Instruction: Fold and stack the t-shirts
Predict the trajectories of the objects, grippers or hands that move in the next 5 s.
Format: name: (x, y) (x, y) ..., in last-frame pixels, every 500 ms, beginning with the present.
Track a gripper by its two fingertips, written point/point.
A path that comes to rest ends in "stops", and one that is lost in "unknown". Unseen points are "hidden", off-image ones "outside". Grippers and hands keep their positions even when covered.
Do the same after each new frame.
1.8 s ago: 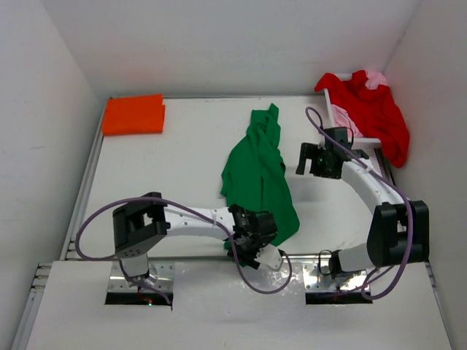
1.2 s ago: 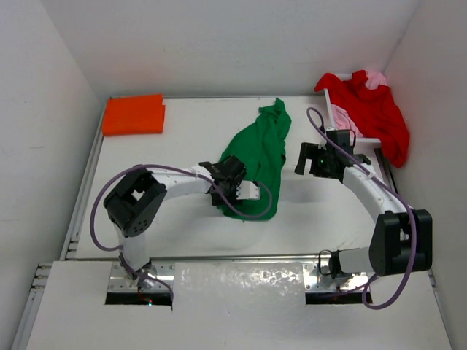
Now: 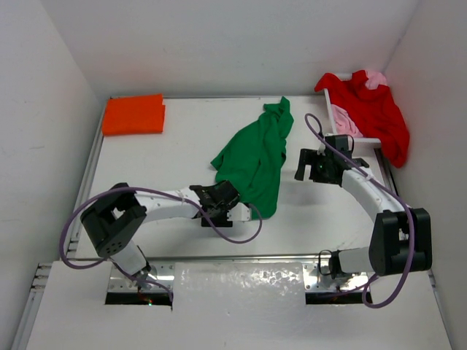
green t-shirt: (255, 162) (253, 159) (251, 156) (247, 152) (243, 149) (245, 152) (236, 149) (236, 149) (234, 147) (238, 117) (264, 77)
robot's left gripper: (211, 203)/(211, 219) (214, 192)/(215, 193) (217, 146)/(218, 148) (186, 120)/(187, 121) (164, 116)/(166, 117) (167, 139)/(169, 140) (165, 148)/(166, 149) (167, 154)/(169, 155) (166, 154)/(167, 156) (151, 58)/(152, 59) (151, 70)/(153, 72)
robot's right gripper: (296, 176)/(319, 179) (297, 176)/(315, 178) (285, 163)/(294, 166) (277, 153)/(278, 153) (312, 137)/(312, 137) (320, 104)/(320, 104) (297, 125)/(319, 129) (273, 162)/(289, 167) (261, 173)/(265, 174) (298, 64)/(298, 64) (320, 64)/(320, 64)

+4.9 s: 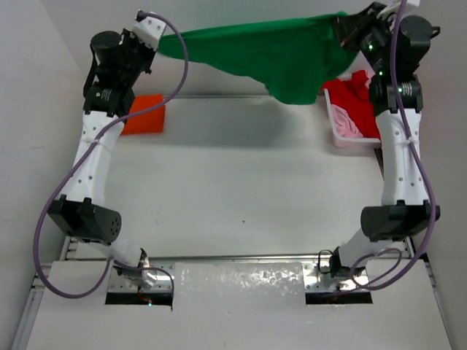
green t-shirt: (270, 52) (244, 152) (237, 171) (235, 172) (234, 173) (235, 159) (236, 152) (236, 152) (236, 154) (236, 161) (236, 168)
robot's left gripper: (147, 41)/(149, 42) (155, 161)/(156, 162) (147, 197)/(148, 198) (146, 196)/(148, 197) (147, 199)/(148, 200) (152, 191)/(153, 192) (152, 187)/(154, 188) (153, 185)/(154, 186) (153, 185)/(154, 186) (149, 190)/(150, 191) (150, 207)/(151, 208)
robot's right gripper: (336, 20)/(336, 20) (286, 195)/(286, 195) (274, 224)/(288, 220) (286, 179)/(290, 179) (270, 153)/(278, 153) (262, 118)/(275, 122) (291, 117)/(317, 120) (280, 206)/(295, 210) (275, 200)/(277, 201) (294, 216)/(294, 216) (303, 218)/(304, 218)

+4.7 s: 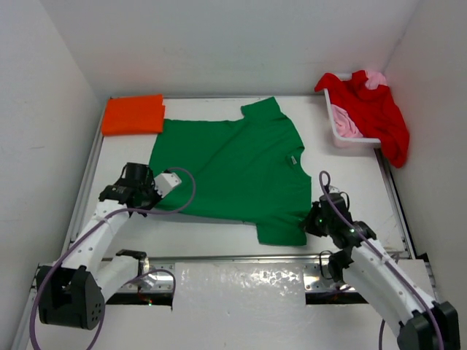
green t-shirt: (237, 172) (235, 165) (233, 158) (233, 154) (233, 153) (233, 153) (233, 153) (235, 172) (237, 186) stops
robot's left gripper: (149, 204)/(150, 206) (154, 184)/(155, 185) (156, 166)/(157, 166) (155, 162)/(157, 163) (134, 139)/(137, 140) (151, 179)/(156, 188) (158, 182)/(161, 188) (153, 195)/(154, 196) (144, 219)/(150, 228) (146, 150)/(158, 158) (158, 147)/(172, 149)
robot's right gripper: (300, 225)/(301, 225) (305, 186)/(305, 186) (298, 159)/(298, 160) (296, 156)/(297, 156) (292, 147)/(307, 149) (300, 168)/(319, 173) (303, 177)/(307, 179) (310, 199)/(310, 200) (309, 218)/(324, 225) (311, 137)/(326, 140) (277, 125)/(291, 128)

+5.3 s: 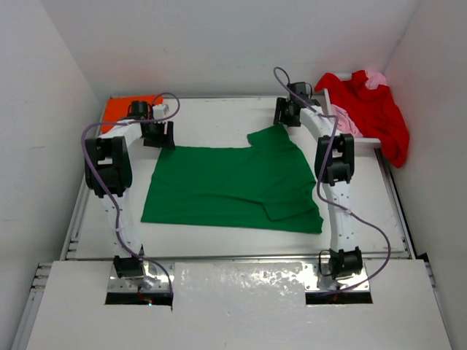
green t-shirt: (237, 186) (236, 187) (233, 191) (234, 199) (234, 200) (234, 200) (234, 198) (233, 193) (232, 188) (231, 190) (229, 193)
robot's left gripper: (162, 146)/(175, 148) (169, 150)/(170, 150) (159, 152)/(160, 153) (157, 181)/(159, 182) (157, 183)/(161, 189) (151, 170)/(159, 180) (156, 185)/(157, 186) (157, 181)/(158, 183) (154, 162)/(155, 163) (159, 145)/(161, 146) (152, 167)/(153, 168)
robot's right gripper: (275, 124)/(287, 126) (276, 130)/(276, 130) (291, 148)/(291, 149) (294, 186)/(294, 187) (293, 190)/(293, 190) (293, 191)/(293, 191) (293, 190)/(293, 190) (293, 191)/(293, 191) (291, 156)/(292, 156) (296, 140)/(296, 140) (296, 177)/(296, 177)

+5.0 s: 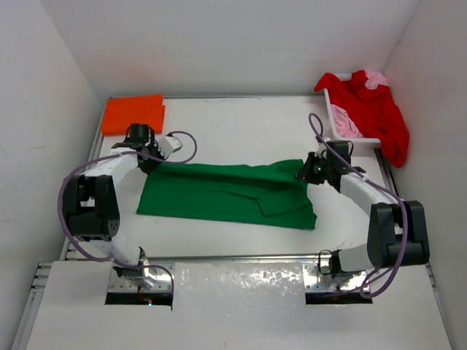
robot's left gripper: (152, 167)/(153, 168) (148, 174)/(154, 184) (198, 136)/(205, 151) (265, 176)/(270, 186) (271, 184)/(272, 185) (271, 179)/(272, 183) (268, 182)/(269, 185) (268, 180)/(269, 184) (269, 180)/(269, 181) (269, 177)/(269, 178) (265, 183)/(265, 184)
robot's right gripper: (296, 177)/(296, 177) (293, 188)/(293, 188) (292, 191)/(293, 191) (291, 197)/(292, 198) (291, 197)/(292, 198) (292, 193)/(293, 193) (293, 194)/(293, 194) (293, 194)/(293, 194) (295, 192)/(295, 192) (291, 194)/(292, 194) (291, 198)/(291, 198)

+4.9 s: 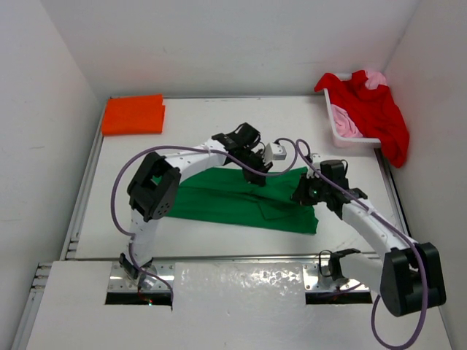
robot's left gripper: (265, 184)/(265, 185) (259, 181)/(260, 182) (256, 168)/(257, 169) (252, 172)/(253, 173) stops
robot's right gripper: (291, 197)/(292, 197) (292, 182)/(292, 182) (292, 177)/(293, 177) (293, 167)/(300, 167) (292, 179)/(299, 178) (291, 184)/(296, 182) (288, 182)/(294, 180) (285, 178)/(287, 178) (286, 176)/(287, 176) (290, 190)/(290, 190) (293, 203)/(294, 203)

